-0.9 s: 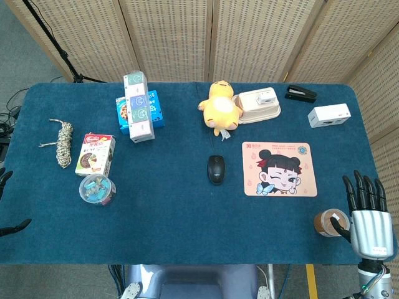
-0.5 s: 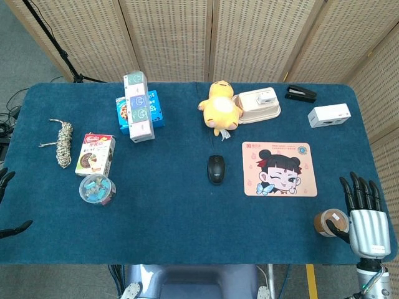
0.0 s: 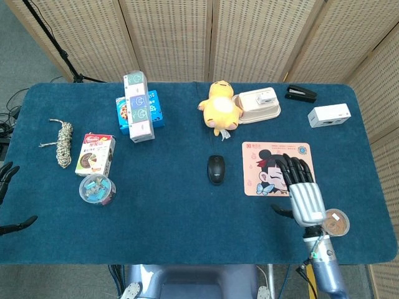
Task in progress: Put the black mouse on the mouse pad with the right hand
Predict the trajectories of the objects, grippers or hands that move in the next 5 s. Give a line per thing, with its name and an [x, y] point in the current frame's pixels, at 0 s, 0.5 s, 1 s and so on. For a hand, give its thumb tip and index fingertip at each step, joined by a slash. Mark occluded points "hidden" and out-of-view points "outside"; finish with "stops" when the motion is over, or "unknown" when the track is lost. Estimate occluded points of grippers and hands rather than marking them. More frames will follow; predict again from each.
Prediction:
black wired mouse: [216, 169] [216, 169] hidden hidden [219, 165] [221, 163] [222, 162] [243, 150] [282, 161] [277, 168] [277, 170]
left robot hand: [37, 217]/[19, 166] [33, 215]/[14, 164] [34, 211]/[16, 161] [34, 210]/[15, 161] [34, 211]/[16, 162] [36, 212]/[18, 162] [37, 211]/[19, 162] [38, 212]/[22, 163] [43, 214]/[29, 164] stops
right robot hand: [272, 206]/[277, 160] [223, 195]/[219, 154] [205, 187]/[202, 147] [205, 179]/[208, 140] [214, 176]/[220, 139] [218, 176]/[222, 146] [218, 173]/[221, 148] [238, 163]/[236, 138] [275, 173]/[279, 149] [272, 181]/[274, 156] [274, 183]/[274, 157]

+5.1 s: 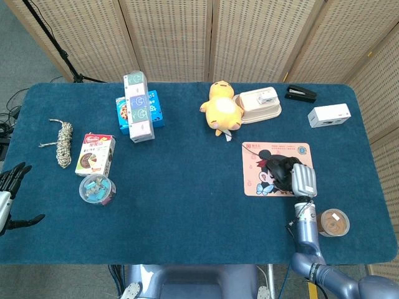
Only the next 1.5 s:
left robot hand: [45, 216]/[32, 166] [44, 216]/[30, 166] [42, 216]/[29, 167] [39, 222]/[24, 174]
right robot hand: [274, 183]/[274, 158] [262, 185]/[273, 153] [259, 191]/[270, 148] [305, 215]/[313, 171]

